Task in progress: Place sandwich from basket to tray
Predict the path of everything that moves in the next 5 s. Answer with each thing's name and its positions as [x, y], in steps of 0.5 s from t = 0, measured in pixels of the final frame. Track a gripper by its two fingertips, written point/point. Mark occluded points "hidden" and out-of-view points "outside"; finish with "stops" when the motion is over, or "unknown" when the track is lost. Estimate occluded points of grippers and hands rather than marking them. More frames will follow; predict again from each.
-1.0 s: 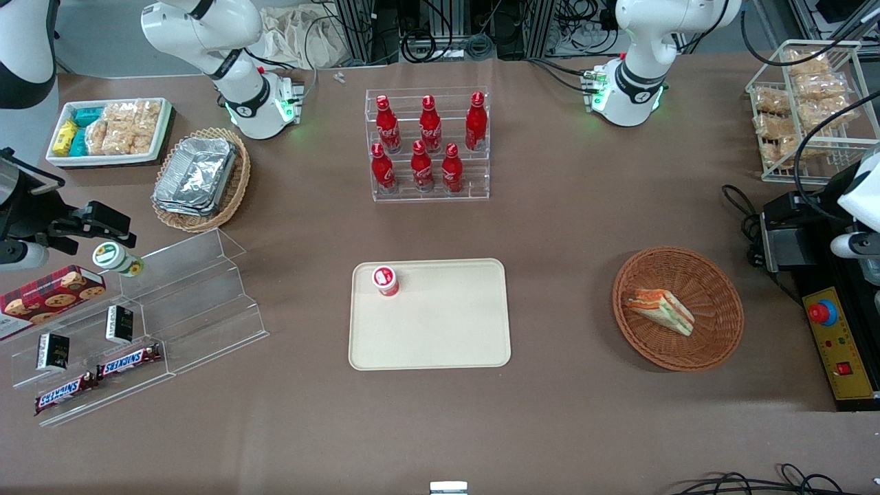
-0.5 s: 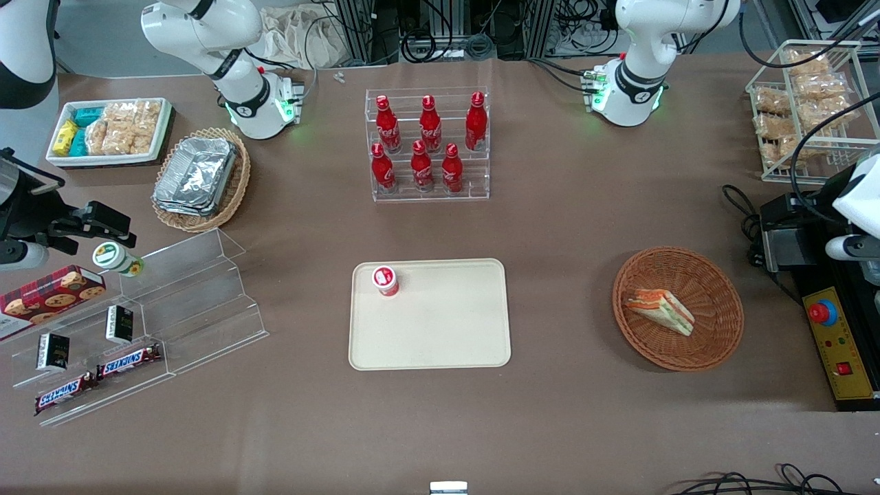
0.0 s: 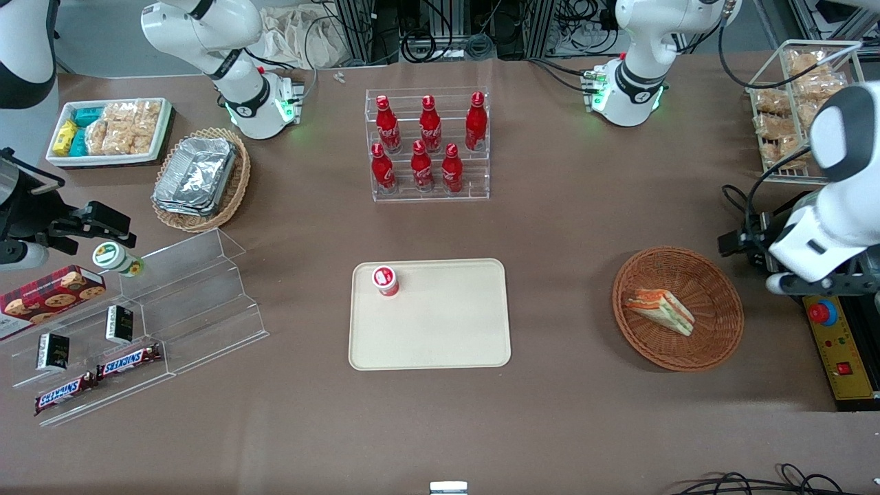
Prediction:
wrapped triangular sandwich: [661, 309] [661, 309] [661, 309] [661, 309] [661, 309] [661, 309] [662, 309] [668, 300] [685, 282] [662, 269] [612, 261]
gripper: [723, 253]/[775, 253] [698, 286]/[741, 277] [675, 316]/[707, 293] [666, 323]/[690, 296] [661, 319]/[685, 292] [665, 324]/[683, 297] [665, 323]/[679, 296] [673, 312]/[677, 303] [696, 294]/[699, 288] [671, 279]/[675, 273] [610, 264]/[617, 261]

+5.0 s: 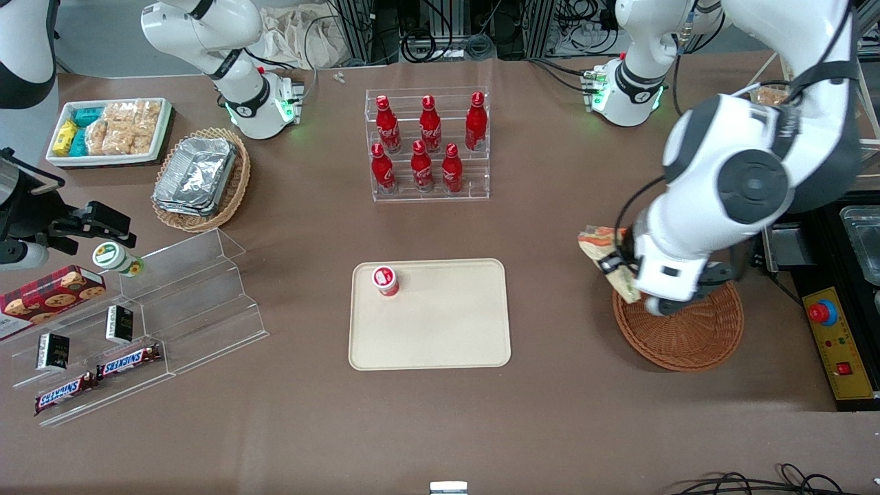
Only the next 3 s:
wrapped triangular sandwich: [612, 261] hidden hidden hidden hidden hidden [488, 305]
gripper: [615, 265]/[621, 262] [545, 260]/[552, 259] [503, 298]/[510, 298] [484, 302]/[489, 302] [480, 303]/[496, 303] [492, 298]/[531, 293] [571, 268]/[618, 263]

